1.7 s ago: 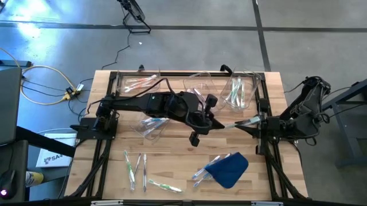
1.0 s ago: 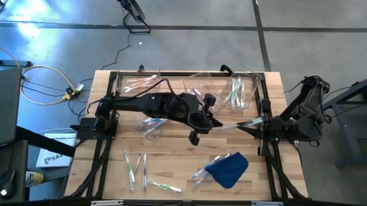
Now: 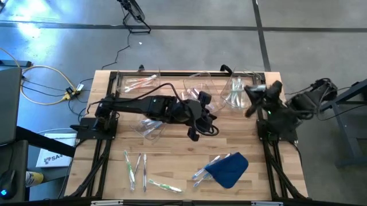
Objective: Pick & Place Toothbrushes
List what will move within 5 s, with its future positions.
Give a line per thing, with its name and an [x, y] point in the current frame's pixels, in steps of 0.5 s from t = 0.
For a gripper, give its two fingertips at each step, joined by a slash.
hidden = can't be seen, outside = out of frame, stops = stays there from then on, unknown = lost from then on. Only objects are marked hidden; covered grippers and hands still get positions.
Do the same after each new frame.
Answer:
green wrapped toothbrush: [248, 89] [242, 90] [236, 91] stops
robot's left gripper: [216, 117]/[216, 117] [216, 124]/[216, 124] [215, 126]/[215, 126] [210, 127]/[210, 127] [210, 127]/[210, 127] [210, 127]/[210, 127] [211, 127]/[211, 127] [211, 127]/[211, 127] [221, 128]/[221, 128] [222, 130]/[222, 130] [204, 126]/[204, 126]
robot's right gripper: [245, 88]/[245, 87] [242, 81]/[243, 80] [235, 78]/[235, 77] [231, 82]/[231, 82] [236, 84]/[238, 83] [236, 83]/[241, 81] [237, 81]/[237, 81] [235, 87]/[235, 87] [232, 93]/[232, 93] [230, 96]/[230, 96] [228, 103]/[228, 103]

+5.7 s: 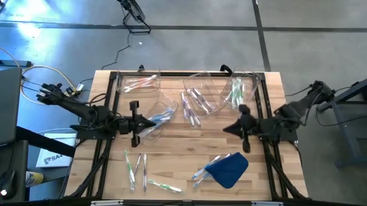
dark blue cloth: [228, 170] [228, 170] [228, 170] [235, 172] [243, 174] stops
robot's left gripper: [157, 125]/[157, 125] [155, 132]/[155, 132] [155, 133]/[155, 133] stops
robot's right gripper: [224, 129]/[224, 129] [223, 148]/[223, 148] [231, 168]/[231, 167] [236, 172]/[236, 172] [249, 171]/[249, 171] [247, 177]/[247, 177] [230, 168]/[230, 168] [224, 162]/[224, 162] [218, 156]/[218, 156] [217, 152]/[217, 152] [222, 156]/[222, 150]

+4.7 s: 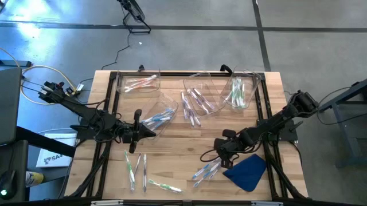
purple wrapped toothbrush: [220, 166] [220, 166] [220, 166] [220, 166] [219, 165] [218, 165] [216, 161] [215, 154] [214, 155] [201, 140] [194, 116]
blue wrapped toothbrush: [206, 167] [206, 167] [206, 167] [206, 167] [206, 167] [205, 166] [202, 161] [195, 146] stops
blue wrapped toothbrush: [207, 175] [207, 175] [207, 175] [207, 175] [207, 174] [206, 172] [203, 166] [196, 152] stops
robot's right gripper: [220, 153]/[220, 152] [225, 156]/[225, 150] [228, 157]/[228, 151] [227, 160]/[225, 153] [226, 160]/[225, 153] [229, 159]/[228, 152] [228, 156]/[228, 153] [228, 155]/[228, 154] [226, 159]/[226, 159] [215, 147]/[215, 146] [205, 126]/[206, 125]

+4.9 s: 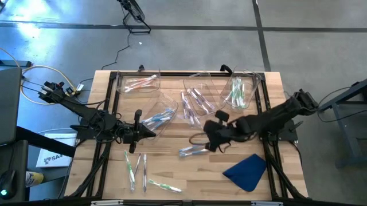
purple wrapped toothbrush: [193, 120] [196, 100] [201, 97] [201, 98] stops
robot's right gripper: [205, 130]/[205, 129] [209, 109]/[209, 109] [211, 99]/[211, 99] [210, 102]/[211, 101] [210, 102]/[211, 101] [209, 101]/[212, 98] [209, 100]/[209, 98] [209, 109]/[210, 109] [204, 114]/[204, 114] [202, 128]/[202, 128] [204, 132]/[204, 132]

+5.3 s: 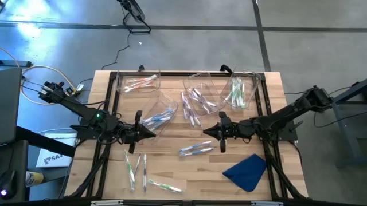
robot's right gripper: [204, 132]/[204, 131] [203, 130]/[203, 130] [202, 129]/[202, 129] [203, 129]/[203, 129] [203, 130]/[203, 129] [203, 130]/[203, 129] [204, 131]/[204, 131] [203, 130]/[203, 130] [203, 136]/[203, 136] [203, 135]/[203, 135] [203, 142]/[203, 142]

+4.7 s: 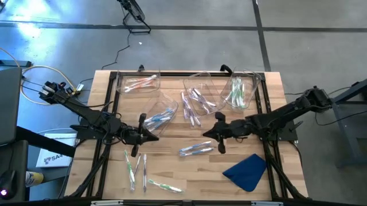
robot's left gripper: [159, 140]/[159, 140] [159, 140]/[159, 140] [159, 140]/[159, 140] [159, 140]/[159, 140] [159, 140]/[159, 140] [159, 140]/[159, 140] [159, 140]/[159, 140] [159, 140]/[159, 140] [159, 140]/[159, 140] [158, 130]/[158, 130] [149, 115]/[149, 115]
robot's right gripper: [203, 135]/[203, 135] [204, 146]/[204, 146] [205, 152]/[205, 152] [204, 151]/[204, 149] [204, 154]/[204, 150] [204, 154]/[204, 149] [204, 153]/[204, 149] [205, 151]/[205, 150] [207, 154]/[207, 154] [205, 151]/[205, 150] [201, 149]/[201, 148]

